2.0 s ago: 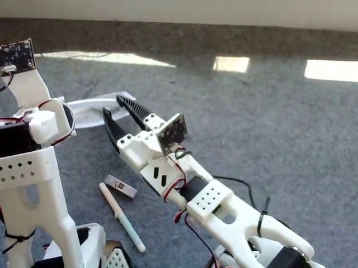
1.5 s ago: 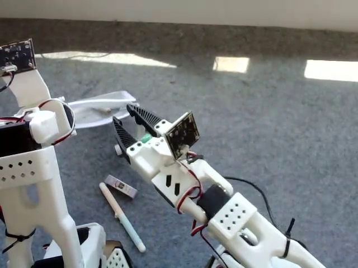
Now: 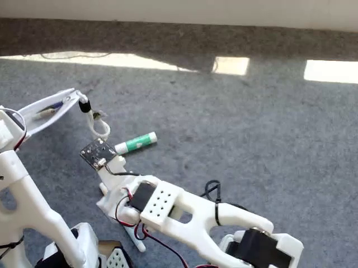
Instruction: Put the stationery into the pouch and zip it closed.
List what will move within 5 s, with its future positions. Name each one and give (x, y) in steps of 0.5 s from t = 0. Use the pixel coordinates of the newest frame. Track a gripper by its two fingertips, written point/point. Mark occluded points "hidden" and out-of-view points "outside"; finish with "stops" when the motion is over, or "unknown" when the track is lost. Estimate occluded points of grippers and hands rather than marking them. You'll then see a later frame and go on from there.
white mesh zipper pouch: (46, 112) (46, 112) (46, 112) (46, 112) (46, 112) (46, 112) (52, 110) (66, 108) stops
pastel pink and blue pen: (123, 217) (121, 218) (121, 218) (122, 219) (126, 219) (128, 210) (128, 188) (131, 172) (127, 160) (118, 146) (103, 124)
left gripper: (11, 118)/(16, 120) (11, 118)/(16, 120) (11, 118)/(16, 120) (11, 118)/(16, 120) (11, 118)/(16, 120) (11, 118)/(16, 120) (18, 114)/(23, 116) (31, 111)/(35, 113) stops
right gripper: (108, 190)/(123, 179) (106, 201)/(119, 189) (105, 208)/(117, 197) (108, 211)/(118, 201) (111, 211)/(118, 203) (112, 199)/(118, 194) (112, 174)/(119, 169) (115, 152)/(124, 149) (114, 143)/(125, 138) (110, 131)/(123, 126) (97, 110)/(111, 106)

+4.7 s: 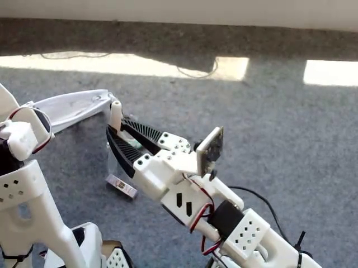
white mesh zipper pouch: (67, 110) (67, 110) (67, 110) (67, 110) (67, 111) (67, 112) (67, 113) (67, 112) (67, 112) (65, 112) (56, 111)
pastel pink and blue pen: (114, 140) (95, 114) (78, 92) (71, 82) (69, 80) (63, 94) (63, 113) (63, 114) hidden hidden hidden
left gripper: (32, 111)/(37, 113) (32, 111)/(37, 113) (32, 111)/(37, 113) (32, 111)/(37, 113) (32, 113)/(37, 114) (32, 113)/(37, 114) (32, 113)/(37, 114) (32, 113)/(36, 115) (32, 113)/(36, 115) (30, 114)/(34, 116) (19, 117)/(24, 119)
right gripper: (108, 126)/(121, 121) (89, 100)/(105, 96) (73, 78)/(89, 75) (65, 69)/(82, 66) (63, 65)/(78, 63) (52, 80)/(67, 73) (46, 94)/(61, 79) (54, 99)/(69, 84) (82, 118)/(97, 104) (108, 140)/(124, 127) (116, 166)/(131, 154)

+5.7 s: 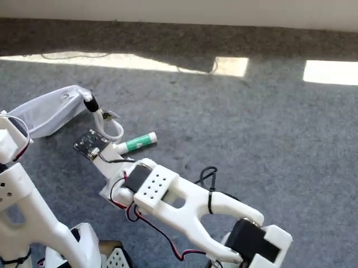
white mesh zipper pouch: (48, 112) (48, 112) (48, 112) (48, 112) (50, 112) (54, 111) (59, 111) stops
lilac eraser: hidden hidden hidden hidden hidden hidden (116, 177) (97, 150) (78, 122) (61, 100) (52, 99)
left gripper: (11, 121)/(15, 123) (11, 121)/(15, 123) (11, 121)/(15, 123) (11, 121)/(15, 123) (13, 120)/(17, 122) (18, 118)/(22, 120) (23, 116)/(28, 118) stops
right gripper: (114, 185)/(129, 174) (113, 190)/(126, 179) (114, 190)/(125, 179) (116, 189)/(124, 180) (116, 189)/(123, 181) (113, 187)/(121, 178) (105, 178)/(115, 169) (86, 150)/(100, 142) (67, 123)/(85, 115) (50, 100)/(71, 93) (42, 99)/(61, 92)

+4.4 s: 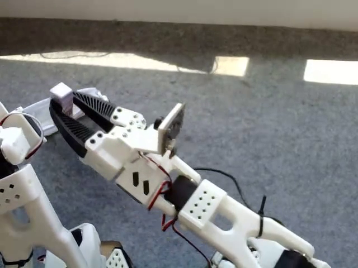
white mesh zipper pouch: (59, 111) (58, 109) (58, 109) (59, 109) (59, 109) (59, 110) (59, 110) (57, 111) (46, 112) (39, 114) (38, 114)
lilac eraser: (63, 100) (54, 100) (48, 95) (53, 88) hidden hidden hidden hidden hidden hidden hidden
left gripper: (23, 116)/(28, 118) (23, 116)/(28, 118) (23, 116)/(28, 118) (23, 116)/(28, 118) (23, 116)/(28, 118) (23, 116)/(28, 118) (23, 116)/(28, 118) (21, 117)/(25, 119) (9, 123)/(14, 124) (2, 127)/(6, 129) (1, 128)/(4, 130)
right gripper: (52, 100)/(73, 93) (44, 99)/(63, 92) (38, 95)/(57, 89) (44, 88)/(62, 82) (44, 88)/(59, 80) (45, 87)/(58, 76) (54, 84)/(68, 73) (90, 85)/(105, 77) (128, 112)/(142, 110) (132, 141)/(148, 136) (135, 143)/(152, 147)

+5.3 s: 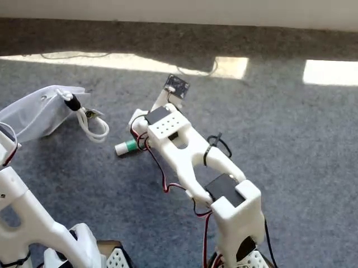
white mesh zipper pouch: (38, 114) (38, 114) (38, 114) (40, 113) (57, 111) (77, 111) (92, 114) (98, 116) stops
pastel pink and blue pen: hidden hidden hidden hidden hidden (76, 118) (81, 118) (85, 118) stops
green and white glue stick: (136, 143) (138, 146) (142, 150) (149, 147) (161, 129) (169, 120) (168, 128) (158, 127) (142, 118) (127, 108) (119, 105)
left gripper: (1, 128)/(4, 130) (1, 128)/(4, 130) (1, 128)/(4, 130) (2, 127)/(6, 128) (21, 118)/(26, 120) (43, 113)/(48, 114) (59, 115)/(63, 116) (64, 117)/(69, 117) stops
right gripper: (138, 137)/(153, 149) (142, 136)/(150, 145) (146, 138)/(154, 146) (152, 133)/(161, 140) (162, 115)/(173, 121) (168, 104)/(180, 109) (168, 105)/(181, 110) (159, 104)/(173, 107) (143, 98)/(160, 99) (128, 93)/(147, 90) (118, 93)/(137, 89)

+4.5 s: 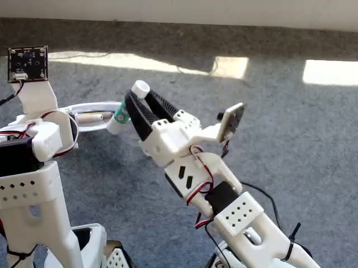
green and white glue stick: (127, 108) (119, 105) (107, 109) (95, 117) (91, 118) stops
right gripper: (128, 93)/(147, 90) (118, 93)/(137, 89) (105, 100)/(123, 94) (100, 117)/(114, 106) (110, 132)/(122, 119) (125, 148)/(138, 137) (133, 140)/(147, 131) (134, 133)/(148, 127) (137, 120)/(149, 117) (133, 116)/(144, 107) (133, 115)/(143, 109)

